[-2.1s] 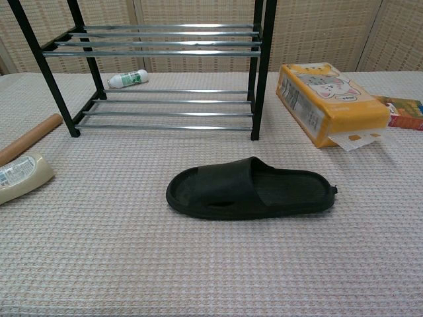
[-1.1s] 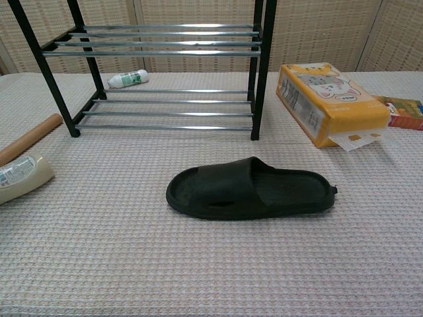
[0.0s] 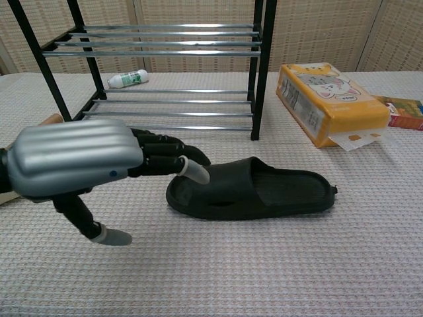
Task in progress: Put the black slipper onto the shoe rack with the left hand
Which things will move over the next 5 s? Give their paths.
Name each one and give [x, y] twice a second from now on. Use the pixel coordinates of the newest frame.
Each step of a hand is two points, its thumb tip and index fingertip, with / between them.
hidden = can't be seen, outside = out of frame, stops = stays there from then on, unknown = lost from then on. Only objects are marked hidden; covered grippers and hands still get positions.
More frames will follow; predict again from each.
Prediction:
black slipper: [249, 191] [249, 191] [249, 191] [229, 171] [193, 154] [193, 155] [193, 155] [192, 156] [191, 163] [192, 168] [192, 170]
five-fingered robot hand: [131, 240]/[208, 182] [154, 252]/[227, 201] [178, 283]/[235, 219] [158, 256]/[204, 200] [127, 224]/[168, 168] [162, 209]/[203, 150] [189, 192]/[216, 151] [184, 195]/[202, 162] [147, 203]/[175, 178] [157, 194]/[206, 159] [201, 192]/[254, 148]

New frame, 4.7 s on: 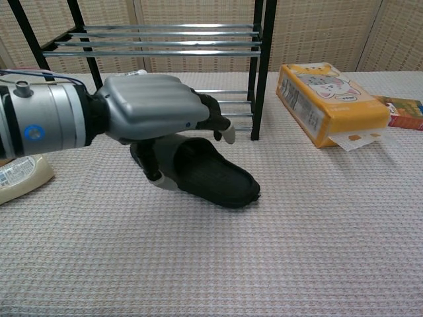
black slipper: [192, 170] [192, 170] [192, 170] [192, 170] [181, 171] [162, 176] [155, 178] [155, 178] [155, 178] [154, 179] [158, 182]
five-fingered robot hand: [176, 188]/[231, 143] [217, 194]/[270, 151] [226, 205]/[275, 165] [225, 216]/[264, 178] [203, 227]/[238, 190] [168, 236]/[203, 199] [141, 224]/[194, 191] [125, 209]/[194, 183] [122, 214]/[191, 189] [128, 218]/[192, 195] [132, 223]/[192, 201]

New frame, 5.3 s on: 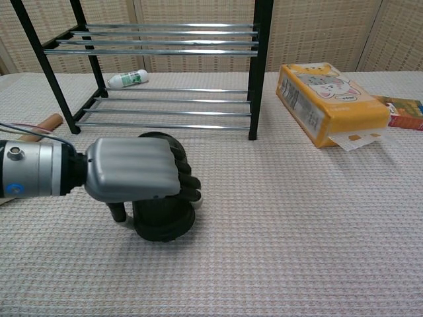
black slipper: [163, 186] [143, 164] [169, 126] [178, 110] [184, 102] [178, 98] [179, 107] [180, 109] [180, 109] [178, 108] [176, 106]
five-fingered robot hand: [135, 226]/[197, 207] [114, 205]/[179, 182] [142, 166]/[202, 148] [158, 145]/[211, 131] [167, 135]/[217, 121] [163, 129]/[211, 118] [156, 132]/[210, 114] [152, 153]/[213, 131] [147, 175]/[208, 153] [142, 171]/[199, 148] [131, 169]/[190, 141]

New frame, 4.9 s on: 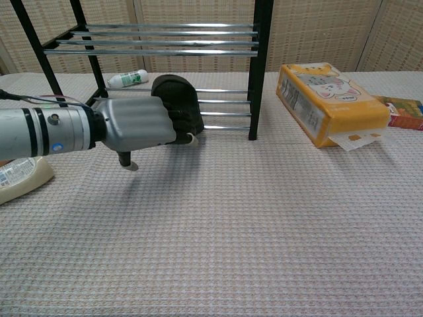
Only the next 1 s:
five-fingered robot hand: [137, 168]/[196, 145] [107, 172]/[167, 128] [0, 155]/[39, 96]

